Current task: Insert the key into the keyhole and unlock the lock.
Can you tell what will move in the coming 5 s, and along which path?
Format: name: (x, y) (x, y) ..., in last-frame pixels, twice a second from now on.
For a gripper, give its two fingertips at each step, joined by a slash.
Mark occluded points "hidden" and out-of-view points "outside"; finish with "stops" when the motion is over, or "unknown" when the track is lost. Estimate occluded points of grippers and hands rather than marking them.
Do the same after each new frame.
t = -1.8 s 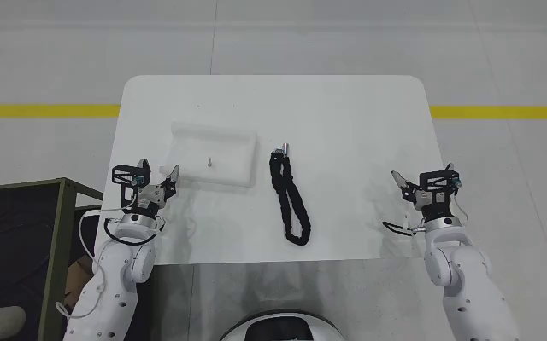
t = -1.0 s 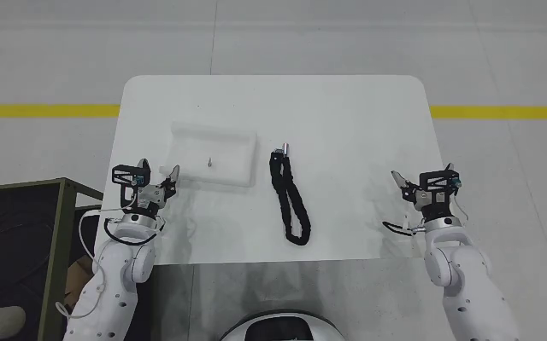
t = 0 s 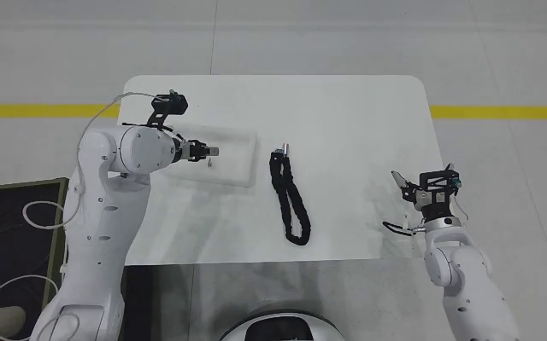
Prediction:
small silver key: (209, 162) (209, 162) (210, 163) (211, 164) (211, 165) (207, 157) (204, 147) (211, 148) stops
robot's left gripper: (170, 149)/(220, 151) (180, 161)/(224, 161) (194, 163)/(215, 164) (205, 158)/(222, 159) (205, 160)/(216, 161) (210, 160)/(212, 160) (198, 138)/(199, 138) (206, 144)/(206, 144) stops
robot's right gripper: (391, 172)/(447, 164) (391, 172)/(447, 164) (391, 172)/(447, 164) (391, 172)/(447, 164) (391, 172)/(447, 164) (391, 172)/(447, 164) (391, 172)/(447, 164) (391, 172)/(447, 164) (354, 172)/(403, 155) (291, 153)/(337, 133) (266, 174)/(301, 163)

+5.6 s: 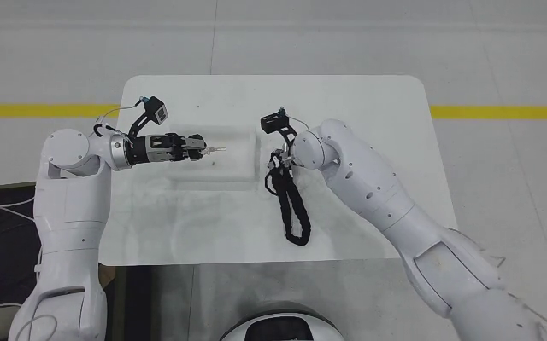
small silver key: (213, 150) (213, 150) (213, 150) (213, 150) (213, 150) (213, 150) (213, 150) (224, 159) (226, 161) (229, 163) (231, 166)
black sleeved chain lock: (290, 194) (290, 190) (291, 185) (291, 180) (298, 183) (297, 183) (283, 174) (272, 182) (266, 186) (263, 188) (262, 190)
robot's left gripper: (207, 145)/(207, 145) (207, 145)/(207, 145) (207, 145)/(207, 145) (207, 145)/(207, 145) (207, 145)/(207, 145) (207, 145)/(207, 145) (207, 145)/(207, 145) (219, 158)/(219, 158) (220, 154)/(220, 154) (224, 158)/(224, 158) (226, 160)/(226, 159)
robot's right gripper: (269, 167)/(298, 154) (283, 165)/(299, 158) (288, 166)/(290, 165) (298, 148)/(299, 148) (311, 152)/(312, 152) (310, 151)/(311, 151) (293, 160)/(292, 160) (277, 167)/(277, 168) (268, 166)/(268, 166) (266, 168)/(265, 168) (266, 170)/(266, 170)

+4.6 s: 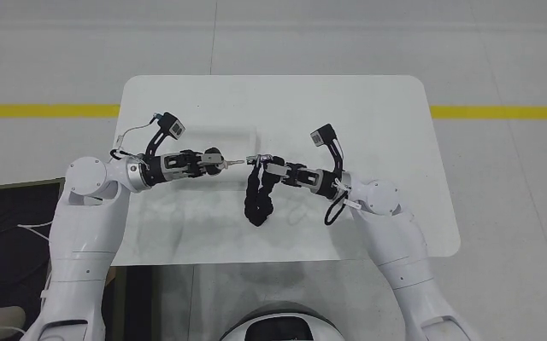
small silver key: (230, 164) (231, 166) (233, 169) (234, 171) (237, 167) (241, 164) (240, 163) (239, 165) (239, 167) stops
robot's left gripper: (224, 158)/(224, 158) (227, 160)/(227, 160) (230, 162)/(229, 162) (234, 166)/(234, 166) (235, 166)/(235, 166) (230, 162)/(226, 156) (229, 169)/(222, 160) (235, 166)/(235, 166) (238, 169)/(238, 169) (239, 167)/(239, 167) (242, 168)/(242, 168)

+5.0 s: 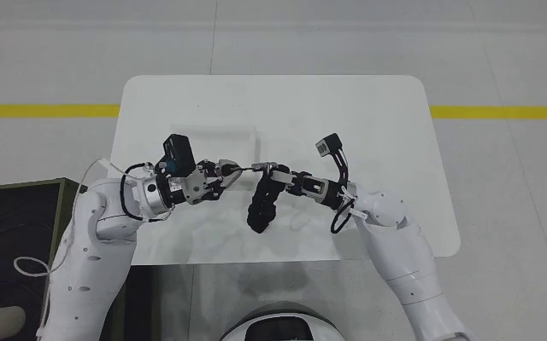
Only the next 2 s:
small silver key: (242, 169) (259, 158) (277, 147) (300, 140) (307, 134)
black sleeved chain lock: (267, 196) (276, 189) (286, 182) (295, 176) (299, 173)
robot's left gripper: (242, 168)/(242, 168) (242, 173)/(242, 174) (213, 143)/(234, 189) (210, 141)/(234, 195) (210, 141)/(234, 195)
robot's right gripper: (270, 175)/(270, 175) (274, 174)/(274, 174) (304, 154)/(304, 154) (317, 150)/(317, 150) (316, 147)/(317, 146)

